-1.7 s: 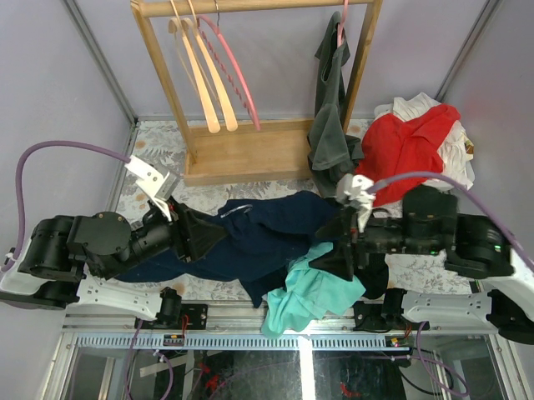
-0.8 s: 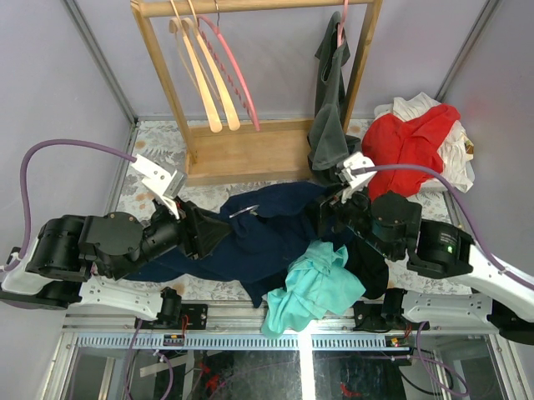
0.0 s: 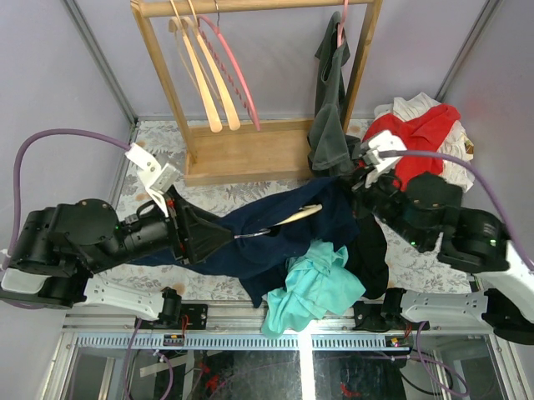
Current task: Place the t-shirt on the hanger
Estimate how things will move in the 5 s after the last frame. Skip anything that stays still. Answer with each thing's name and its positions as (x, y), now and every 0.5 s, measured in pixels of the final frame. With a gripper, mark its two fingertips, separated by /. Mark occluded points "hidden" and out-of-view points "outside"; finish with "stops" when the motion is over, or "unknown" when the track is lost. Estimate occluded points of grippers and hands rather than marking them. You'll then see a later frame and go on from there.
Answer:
navy t-shirt: (263, 233) (281, 244) (294, 251) (294, 250) (294, 248) (292, 248) (292, 249) (288, 249) (274, 247) (269, 248) (265, 246)
cream hanger with metal hook: (272, 223) (303, 242) (325, 257) (322, 260) (319, 262) (319, 262) (317, 264) (307, 264) (281, 261) (272, 253) (266, 245)
robot's left gripper: (228, 224)/(236, 233) (221, 220)/(225, 230) (231, 225)/(231, 225) (274, 267)/(280, 272) (287, 266)/(299, 273) (299, 280)/(314, 290) (292, 291)/(305, 303) (284, 293)/(286, 295) (284, 281)/(284, 281) (277, 276)/(277, 276) (260, 254)/(260, 254)
robot's right gripper: (337, 178)/(337, 178) (353, 201)/(353, 201) (365, 211)/(365, 211) (355, 196)/(355, 196) (346, 195)/(346, 195) (342, 196)/(342, 196) (341, 197)/(341, 197) (340, 197)/(340, 197) (338, 197)/(339, 197) (343, 215)/(368, 196) (321, 239)/(332, 226)

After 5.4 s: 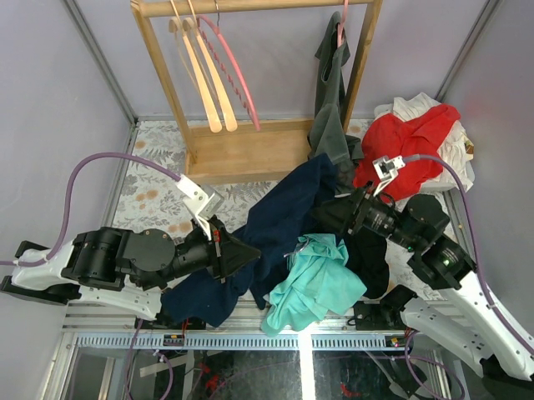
navy t-shirt: (262, 242) (262, 238) (261, 238) (258, 240) (274, 236) (285, 236) (290, 241) (296, 246) stops
cream hanger with metal hook: (264, 240) (263, 239) (261, 238) (260, 237) (276, 233) (285, 233) (287, 237) stops
robot's left gripper: (260, 253)/(260, 253) (261, 253)/(261, 253) (255, 254)/(255, 254) (243, 252)/(243, 252) (240, 251)/(240, 251) (257, 261)/(257, 261) (267, 273)/(271, 275) (271, 270)/(285, 279) (245, 258)/(262, 264) (225, 243)/(243, 250) (246, 253)/(264, 269)
robot's right gripper: (310, 210)/(321, 204) (301, 198)/(311, 198) (296, 192)/(306, 193) (322, 191)/(322, 191) (344, 197)/(344, 197) (357, 209)/(357, 209) (362, 229)/(362, 229) (363, 232)/(363, 232) stops

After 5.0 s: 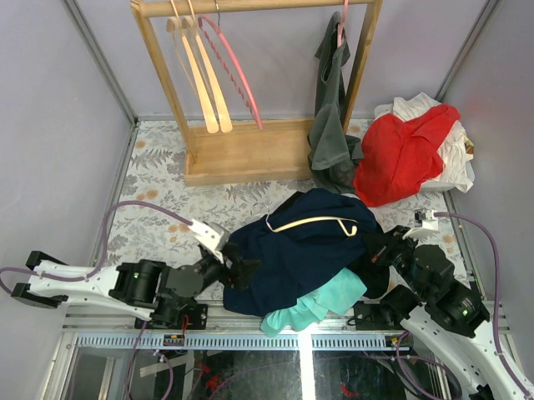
navy t-shirt: (296, 250) (296, 250) (296, 250) (296, 250) (298, 253) (295, 253) (296, 248) (297, 243) (298, 240) stops
cream hanger with metal hook: (290, 239) (290, 239) (290, 239) (290, 239) (291, 242) (290, 240) (290, 233) (291, 226) (293, 223) (296, 221) (297, 220)
robot's left gripper: (242, 249)/(261, 264) (259, 261)/(274, 279) (258, 244)/(276, 260) (265, 235)/(282, 246) (271, 243)/(271, 243) (273, 250)/(273, 250) (259, 233)/(259, 233) (267, 224)/(268, 224) (270, 220)/(270, 220) (273, 219)/(273, 219) (275, 218)/(275, 219)
robot's right gripper: (364, 234)/(364, 234) (363, 234)/(363, 234) (363, 234)/(363, 234) (363, 234)/(363, 234) (362, 234)/(362, 234) (359, 230)/(359, 230) (365, 231)/(365, 231) (364, 235)/(372, 234) (351, 233)/(356, 231) (348, 222)/(355, 222) (348, 211)/(359, 214)

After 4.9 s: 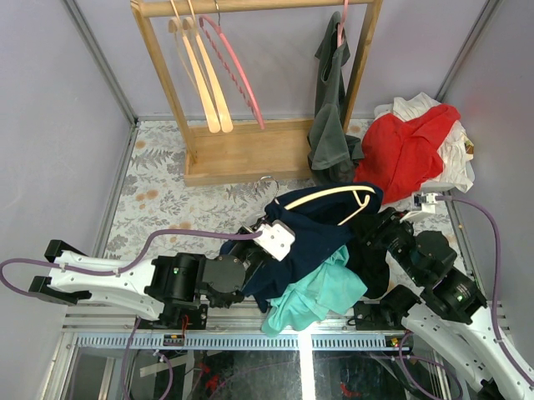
cream hanger with metal hook: (297, 220) (296, 218) (295, 217) (291, 215) (287, 213) (289, 213) (292, 213) (290, 212) (288, 210) (295, 206) (301, 205)
robot's left gripper: (275, 219)/(275, 219) (276, 218)/(276, 218) (275, 216)/(275, 216) (267, 213)/(267, 213) (262, 211)/(262, 212) (268, 212)/(268, 213) (270, 212)/(270, 212) (272, 212)/(272, 212) (266, 209)/(266, 209) (274, 207)/(274, 207) (279, 206)/(280, 206)
robot's right gripper: (349, 214)/(360, 216) (350, 206)/(361, 209) (344, 202)/(353, 205) (355, 208)/(355, 208) (377, 211)/(379, 212) (352, 203)/(363, 202) (348, 211)/(365, 210) (336, 210)/(357, 209) (369, 204)/(369, 204) (382, 197)/(382, 197) (372, 197)/(372, 197)

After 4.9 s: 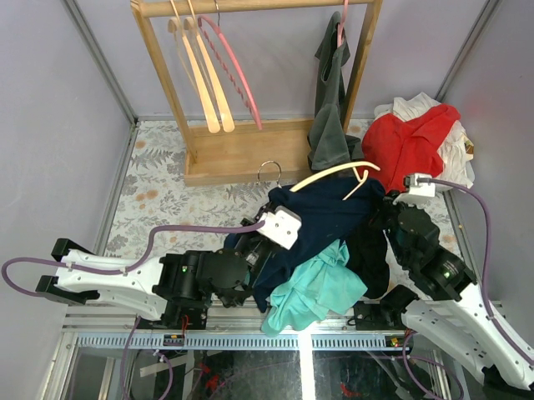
navy t-shirt: (304, 231) (307, 231) (313, 233) (326, 233) (340, 231) (354, 229) (354, 234) (342, 242) (338, 246) (333, 251) (330, 252)
cream hanger with metal hook: (300, 205) (302, 208) (307, 211) (314, 213) (320, 215) (329, 222) (328, 227) (313, 230) stops
robot's left gripper: (278, 204)/(278, 204) (280, 211)/(280, 211) (281, 218)/(281, 218) (285, 224)/(285, 224) (286, 227)/(286, 227) (291, 241)/(291, 241) (288, 245)/(288, 245) (271, 242)/(272, 242) (260, 238)/(260, 239) (268, 237)/(268, 237) (283, 243)/(283, 243)
robot's right gripper: (373, 197)/(373, 197) (382, 187)/(382, 187) (411, 185)/(411, 185) (438, 186)/(438, 186) (448, 182)/(448, 182) (458, 165)/(458, 165) (462, 171)/(462, 171) (420, 195)/(420, 195) (398, 219)/(411, 215) (411, 187)/(440, 169) (317, 206)/(343, 173)

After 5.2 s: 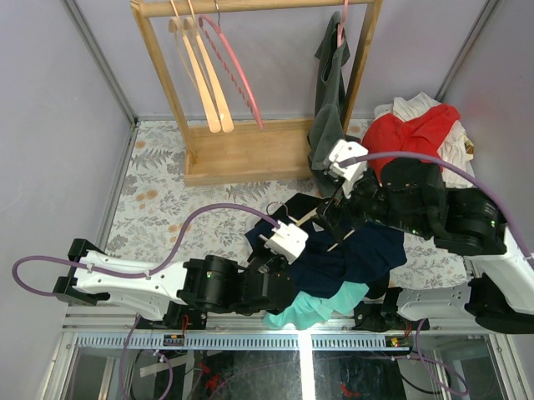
navy t-shirt: (330, 252) (330, 252) (330, 254) (330, 258) (328, 258) (319, 245) (313, 241) (325, 231) (327, 239) (325, 251) (320, 254)
cream hanger with metal hook: (316, 229) (316, 230) (326, 237) (337, 247) (343, 249) (355, 236) (357, 232) (395, 236) (403, 243) (396, 250) (360, 241)
robot's left gripper: (284, 244)/(284, 244) (283, 244)/(284, 244) (280, 244)/(281, 244) (279, 244)/(279, 244) (278, 238)/(278, 238) (278, 205)/(281, 207) (307, 181)/(316, 188) (268, 158)/(290, 168) (244, 138)/(283, 153) (247, 140)/(299, 162) (262, 187)/(294, 227)
robot's right gripper: (312, 219)/(334, 185) (302, 230)/(321, 199) (314, 236)/(329, 213) (320, 249)/(323, 241) (330, 241)/(330, 241) (348, 221)/(348, 221) (330, 211)/(330, 211) (389, 209)/(389, 209) (393, 218)/(393, 218) (379, 232)/(379, 232) (348, 227)/(348, 227)

